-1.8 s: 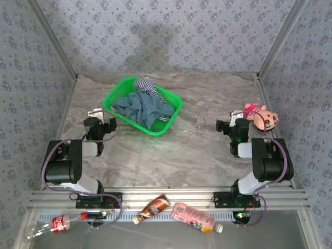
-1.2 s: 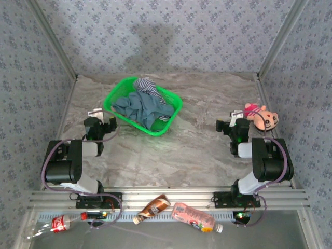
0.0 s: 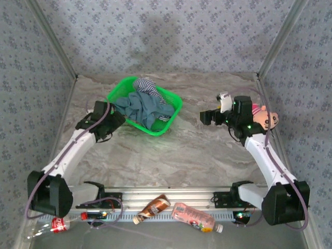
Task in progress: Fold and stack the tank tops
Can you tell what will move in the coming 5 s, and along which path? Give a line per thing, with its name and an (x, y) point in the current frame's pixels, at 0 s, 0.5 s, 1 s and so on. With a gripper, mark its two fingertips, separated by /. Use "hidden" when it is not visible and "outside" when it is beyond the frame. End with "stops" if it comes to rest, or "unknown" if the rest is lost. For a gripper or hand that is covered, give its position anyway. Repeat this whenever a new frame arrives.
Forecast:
blue tank top: (142, 108) (146, 105) (147, 104) (148, 103) (148, 100) (152, 94) (161, 87) (178, 98) (181, 128) (183, 133) (184, 133)
green plastic basket: (143, 106) (144, 103) (144, 101) (144, 100) (144, 99) (143, 98) (138, 95) (122, 88) (117, 84) stops
striped tank top: (152, 95) (154, 92) (154, 91) (155, 90) (155, 90) (153, 89) (147, 87) (130, 81) (123, 76) stops
pink tank top: (133, 113) hidden hidden hidden hidden hidden (134, 104) (119, 95) (113, 91) stops
robot's left gripper: (107, 130)/(119, 119) (123, 129)/(129, 121) (125, 119)/(131, 111) (129, 116)/(132, 112) (132, 115)/(133, 113) (131, 115)/(131, 113) (126, 111)/(127, 109) (111, 105)/(111, 104) (109, 100)/(109, 98) (110, 107)/(113, 96) (140, 126)/(149, 118)
robot's right gripper: (201, 113)/(217, 108) (190, 116)/(205, 110) (173, 116)/(186, 108) (158, 110)/(169, 102) (146, 108)/(156, 99) (153, 96)/(154, 95) (164, 68)/(166, 67) (188, 77)/(189, 76) (181, 114)/(182, 114) (195, 127)/(199, 126) (200, 137)/(210, 135)

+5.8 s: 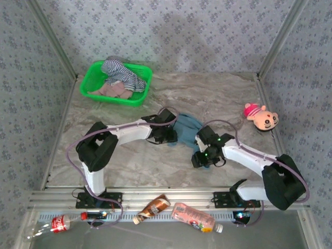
blue tank top: (185, 134) (180, 122) (174, 110) (171, 105) (177, 127) (179, 134) (178, 133) (177, 131) (178, 130) (188, 133) (188, 133)
robot's left gripper: (168, 141)/(174, 140) (165, 139)/(165, 139) (128, 93)/(128, 93) (98, 86)/(98, 86) (126, 105)/(126, 105) (141, 109)/(142, 109) (134, 112)/(142, 113) (143, 126)/(152, 128) (154, 140)/(162, 141) (174, 146)/(183, 145) (148, 148)/(156, 149)
robot's right gripper: (195, 164)/(204, 162) (202, 153)/(202, 153) (229, 96)/(229, 96) (236, 79)/(237, 79) (220, 97)/(220, 97) (211, 105)/(212, 105) (211, 117)/(221, 118) (202, 142)/(211, 144) (202, 125)/(211, 126) (200, 106)/(209, 107) (200, 133)/(211, 137)

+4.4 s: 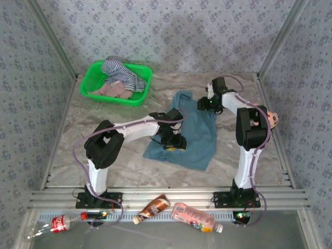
blue tank top: (188, 133) (188, 133) (188, 133) (188, 133) (188, 132) (188, 131) (187, 130) (189, 129) (192, 127) (187, 127) (188, 127)
robot's left gripper: (175, 150)/(183, 149) (150, 146)/(158, 147) (146, 153)/(152, 154) (148, 156)/(152, 157) (150, 151)/(151, 151) (151, 141)/(152, 141) (155, 140)/(155, 140) (154, 140)/(154, 140) (155, 145)/(155, 145) (153, 148)/(153, 148) (152, 148)/(152, 148)
robot's right gripper: (200, 108)/(208, 108) (201, 126)/(211, 129) (202, 148)/(212, 153) (203, 156)/(213, 161) (201, 160)/(208, 163) (214, 152)/(215, 153) (206, 155)/(213, 158) (206, 156)/(206, 156) (216, 138)/(216, 138) (184, 142)/(188, 142) (196, 148)/(203, 149)

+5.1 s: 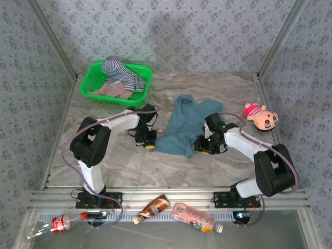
blue tank top: (188, 127) (188, 127) (192, 112) (196, 92) (192, 81) (196, 72) (182, 118) (175, 124) (171, 128) stops
robot's left gripper: (152, 148)/(152, 148) (150, 147)/(150, 147) (150, 114)/(150, 114) (138, 66)/(138, 66) (143, 45)/(144, 45) (149, 54)/(149, 54) (137, 139)/(137, 139) (123, 140)/(126, 139) (123, 139)/(130, 137) (149, 145)/(156, 143) (139, 143)/(146, 142)
robot's right gripper: (196, 150)/(202, 152) (200, 148)/(201, 148) (231, 104)/(232, 104) (250, 68)/(251, 68) (243, 41)/(243, 41) (239, 68)/(239, 68) (203, 153)/(204, 153) (192, 170)/(194, 170) (195, 134)/(204, 136) (196, 111)/(204, 113) (199, 119)/(206, 121)

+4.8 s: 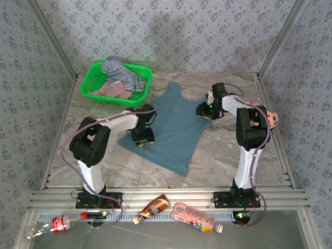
blue tank top: (170, 128) (171, 129) (173, 129) (174, 129) (176, 127) (176, 127) (176, 127) (176, 127) (176, 127) (177, 127) (177, 125)
robot's left gripper: (143, 145)/(150, 143) (140, 138)/(148, 138) (151, 134)/(161, 135) (163, 164)/(172, 164) (158, 160)/(167, 162) (163, 164)/(173, 167) (167, 173)/(176, 177) (166, 172)/(169, 175) (166, 173)/(168, 174) (166, 168)/(168, 169) (158, 160)/(160, 160)
robot's right gripper: (198, 114)/(205, 117) (202, 126)/(210, 129) (211, 112)/(218, 115) (215, 109)/(222, 113) (219, 104)/(225, 108) (219, 117)/(225, 121) (209, 135)/(215, 138) (208, 135)/(212, 137) (211, 136)/(212, 136) (210, 130)/(211, 130) (203, 123)/(204, 124)

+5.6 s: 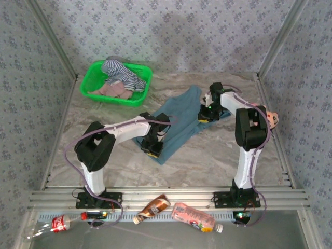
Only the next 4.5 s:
robot's left gripper: (153, 155)/(156, 156) (149, 148)/(153, 149) (149, 146)/(158, 147) (160, 155)/(167, 156) (157, 159)/(163, 160) (152, 160)/(159, 162) (152, 156)/(161, 158) (149, 156)/(158, 158) stops
robot's right gripper: (199, 120)/(201, 121) (198, 116)/(201, 117) (199, 112)/(203, 114) (207, 119)/(211, 120) (202, 124)/(205, 125) (206, 128)/(209, 129) (199, 124)/(202, 125) (192, 124)/(195, 125) (210, 117)/(214, 119) (222, 121)/(228, 124)

